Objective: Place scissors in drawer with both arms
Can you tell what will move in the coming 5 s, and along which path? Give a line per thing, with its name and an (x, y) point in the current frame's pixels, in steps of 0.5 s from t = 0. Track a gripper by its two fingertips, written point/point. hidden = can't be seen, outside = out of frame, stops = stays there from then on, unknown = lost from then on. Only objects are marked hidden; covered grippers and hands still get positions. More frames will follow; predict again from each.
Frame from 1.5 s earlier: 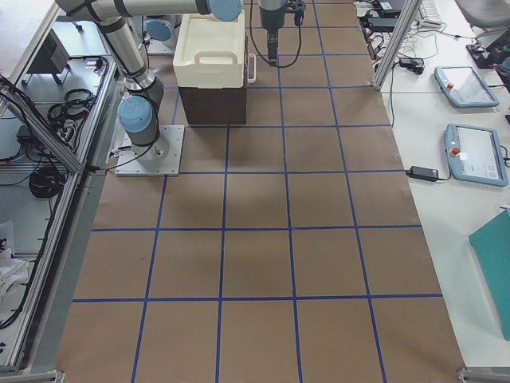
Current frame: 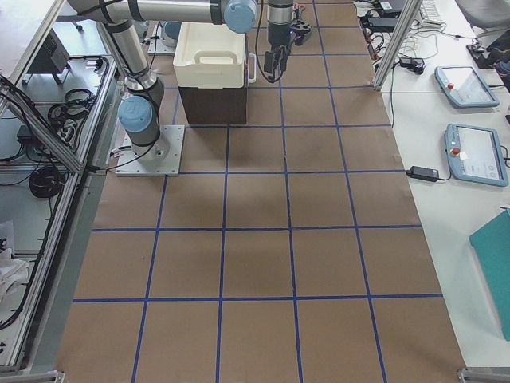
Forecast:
robot's left gripper: outside outside (306, 4)/(291, 5) (307, 10)/(292, 10) (307, 12)/(293, 12) (307, 12)/(293, 13) (305, 13)/(294, 14) (302, 14)/(297, 14) (300, 14)/(299, 14) (302, 13)/(295, 13) (305, 12)/(291, 12)
robot's right gripper: (282, 72)/(271, 83) (292, 67)/(272, 76) (292, 62)/(271, 67) (286, 64)/(265, 65) (282, 66)/(262, 65) (280, 67)/(260, 64) (276, 70)/(257, 65) (271, 73)/(252, 66) (270, 76)/(251, 69) stops

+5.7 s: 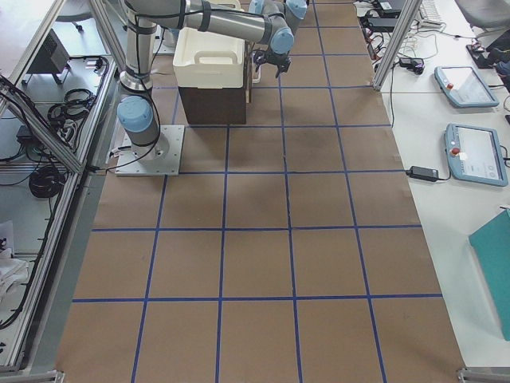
wooden drawer with white handle: (232, 72) (238, 71) (244, 71) (249, 71) (251, 72) (255, 72) (258, 73) (260, 73) (263, 74) stops
robot's left gripper: (303, 13)/(289, 12) (301, 14)/(291, 14) (299, 14)/(294, 14) (299, 13)/(294, 13) (299, 6)/(294, 5) outside outside outside (287, 4)/(281, 4) stops
robot's right gripper: (275, 77)/(257, 72) (283, 74)/(264, 70) (289, 73)/(271, 69) (293, 74)/(274, 70) (296, 73)/(277, 70) (300, 74)/(281, 71) (303, 75)/(284, 73) (306, 75)/(287, 73) (308, 75)/(290, 74) (311, 76)/(292, 74) (313, 76)/(294, 75)

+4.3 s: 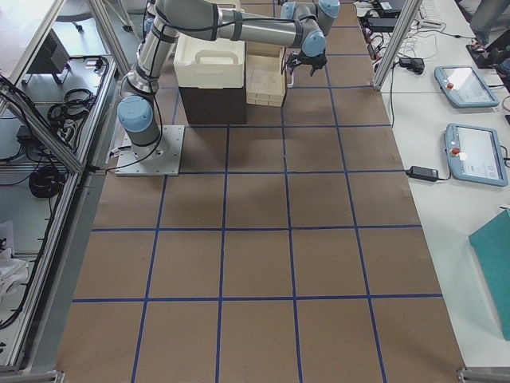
robot's left gripper: (286, 5)/(280, 5) (286, 6)/(280, 6) (285, 8)/(279, 8) (285, 8)/(278, 8) (284, 9)/(278, 9) (284, 9)/(278, 9) (284, 9)/(278, 9) (283, 12)/(277, 12) (283, 15)/(276, 15) (280, 21)/(274, 21) (277, 37)/(270, 37)
robot's right gripper: (310, 76)/(291, 74) (313, 76)/(294, 74) (313, 73)/(294, 72) (313, 63)/(294, 64) (314, 58)/(296, 64) (305, 65)/(290, 74) (299, 60)/(289, 72) (296, 59)/(292, 73) (298, 59)/(295, 72) stops

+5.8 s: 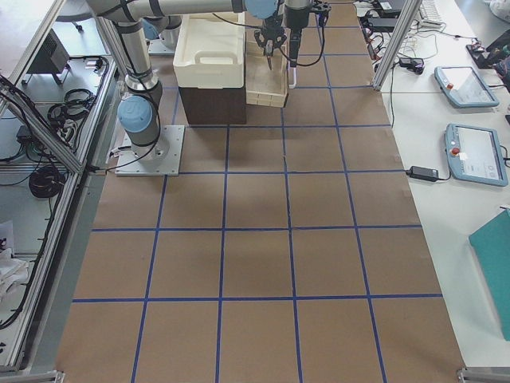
orange-handled scissors: (269, 56) (267, 61) (266, 65) stops
robot's left gripper: (272, 55)/(266, 54) (270, 60)/(264, 59) (270, 65)/(264, 64) (269, 68)/(263, 68) (273, 66)/(258, 65) (283, 45)/(264, 47) (287, 8)/(270, 13) outside/(276, 2) outside stops
robot's right gripper: (296, 52)/(294, 67) (294, 56)/(293, 70) (294, 56)/(294, 70) (294, 55)/(294, 69) (291, 50)/(293, 65) (287, 45)/(288, 61) (284, 43)/(286, 60) (282, 43)/(283, 59) (281, 44)/(281, 60) stops

